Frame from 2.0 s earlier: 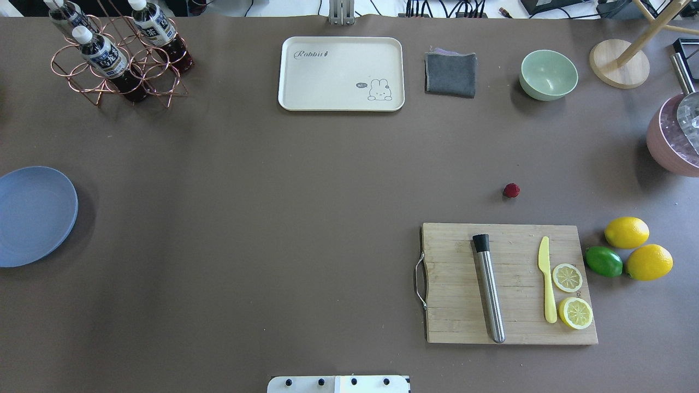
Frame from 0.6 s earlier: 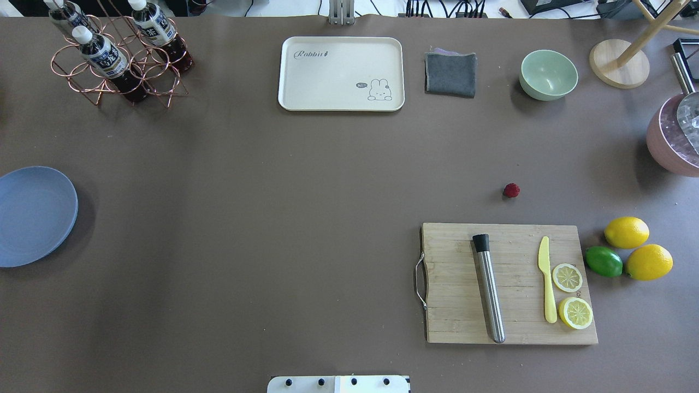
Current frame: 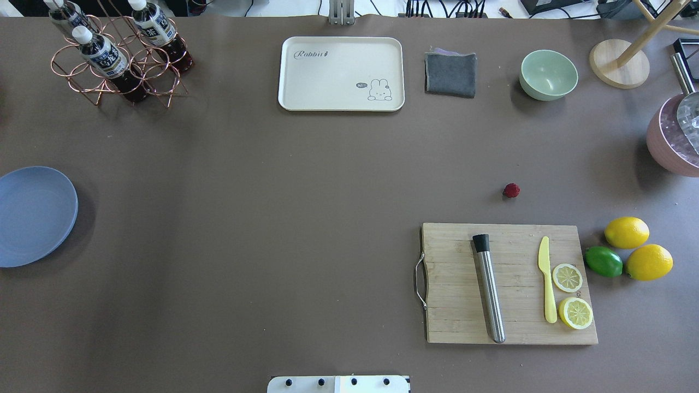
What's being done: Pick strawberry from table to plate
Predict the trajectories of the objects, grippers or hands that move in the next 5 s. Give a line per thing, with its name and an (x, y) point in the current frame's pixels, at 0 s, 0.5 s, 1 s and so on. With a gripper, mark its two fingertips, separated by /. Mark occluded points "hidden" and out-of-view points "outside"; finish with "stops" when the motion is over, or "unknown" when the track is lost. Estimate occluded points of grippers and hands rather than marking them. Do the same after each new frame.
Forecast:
blue plate: (21, 217) (21, 217) (21, 217) (21, 217) (21, 217) (21, 217) (21, 217) (21, 217) (29, 212) (81, 182) (172, 173)
robot's left gripper: outside outside outside outside outside outside outside outside outside (33, 180)/(35, 179) (126, 177)/(128, 176)
robot's right gripper: outside outside outside outside outside outside outside outside outside (668, 135)/outside (585, 135)/(624, 133)

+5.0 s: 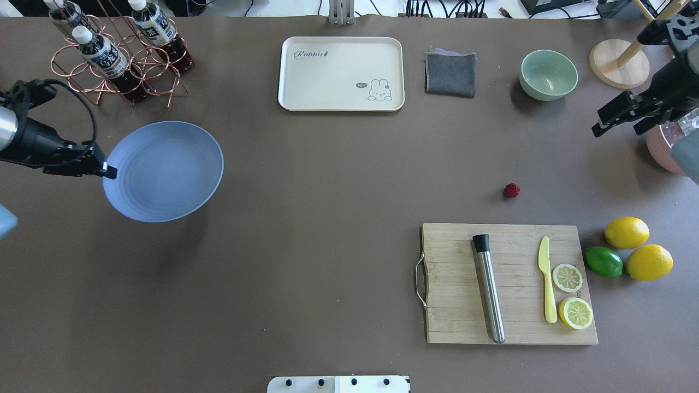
blue plate: (163, 171) (265, 189) (319, 220) (327, 225) (334, 230) (341, 235) stops
red strawberry: (511, 191) (511, 191) (511, 191) (511, 191) (511, 191) (509, 190) (502, 182) (470, 181) (386, 214) (359, 234) (342, 246)
robot's left gripper: (115, 176)/(117, 175) (216, 197)/(218, 196) (269, 228)/(271, 228) (286, 242)/(288, 241) (288, 242)/(290, 242) (280, 247)/(298, 240) (276, 248)/(300, 239) (247, 220)/(272, 210) (123, 155)/(150, 150) (33, 133)/(61, 131) (17, 139)/(46, 138)
robot's right gripper: (592, 134)/(631, 132) (535, 150)/(575, 146) (509, 165)/(545, 159) (495, 182)/(530, 176) (493, 188)/(525, 183) (494, 194)/(515, 191) (500, 185)/(511, 184) (465, 177)/(477, 176) (375, 218)/(389, 218) (337, 248)/(350, 248) (335, 246)/(348, 246)

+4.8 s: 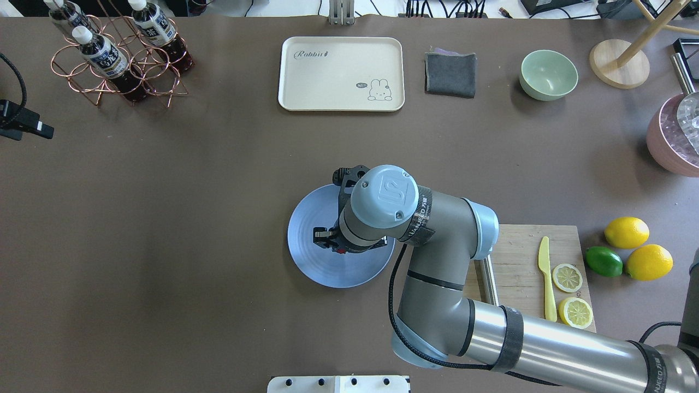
robot's left gripper: (21, 136)/(50, 134) (11, 143)/(41, 141) (7, 142)/(39, 140) (5, 141)/(37, 139) outside/(19, 134) outside outside outside outside stops
robot's right gripper: (334, 248)/(348, 249) (336, 241)/(349, 242) (336, 240)/(350, 241) (332, 219)/(371, 222) (454, 146)/(496, 152) (633, 122)/(673, 116) outside outside stops

